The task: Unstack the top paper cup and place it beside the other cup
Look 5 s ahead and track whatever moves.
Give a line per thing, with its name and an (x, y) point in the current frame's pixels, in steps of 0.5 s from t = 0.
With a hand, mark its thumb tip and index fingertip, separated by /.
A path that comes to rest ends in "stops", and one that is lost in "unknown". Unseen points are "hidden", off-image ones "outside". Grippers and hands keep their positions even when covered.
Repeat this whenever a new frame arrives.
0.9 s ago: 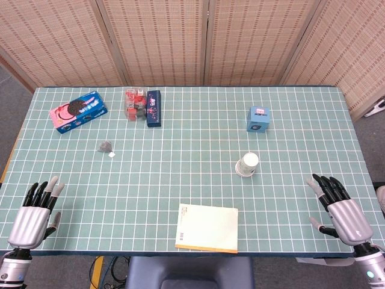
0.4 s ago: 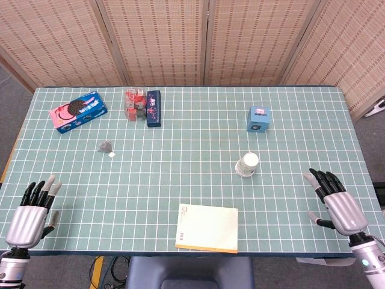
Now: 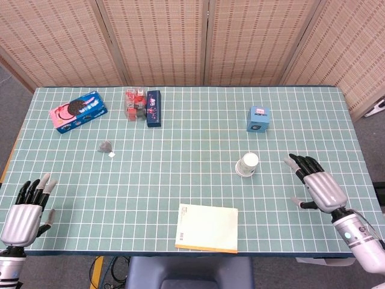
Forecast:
white paper cup with green print: (247, 164) (247, 164) (247, 164) (247, 164) (247, 164) (247, 164) (247, 163) (245, 158) (264, 152) (283, 158) (278, 163)
left robot hand: (54, 210)/(57, 181) (51, 210)/(52, 180) (49, 211)/(50, 181) (48, 211)/(48, 181) (47, 211)/(48, 181) (46, 211)/(47, 181) (48, 212)/(49, 182) (49, 212)/(50, 182) (49, 210)/(49, 180) stops
right robot hand: (292, 198)/(284, 159) (275, 184)/(266, 144) (263, 175)/(254, 138) (255, 173)/(248, 143) (254, 172)/(247, 146) (253, 172)/(245, 149) (251, 170)/(245, 152) (251, 166)/(246, 146) (271, 161)/(265, 140) (290, 166)/(285, 146) (285, 169)/(280, 151)

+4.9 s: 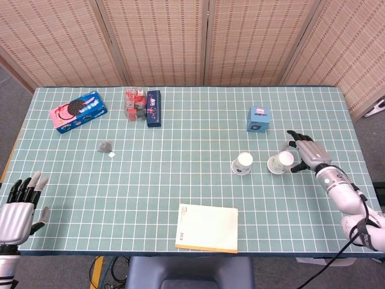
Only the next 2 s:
white paper cup with green print: (280, 163) (273, 163) stops
right robot hand: (286, 169)/(282, 151) (279, 168)/(273, 151) (276, 168)/(269, 151) (277, 167)/(269, 136) (296, 181)/(289, 146)

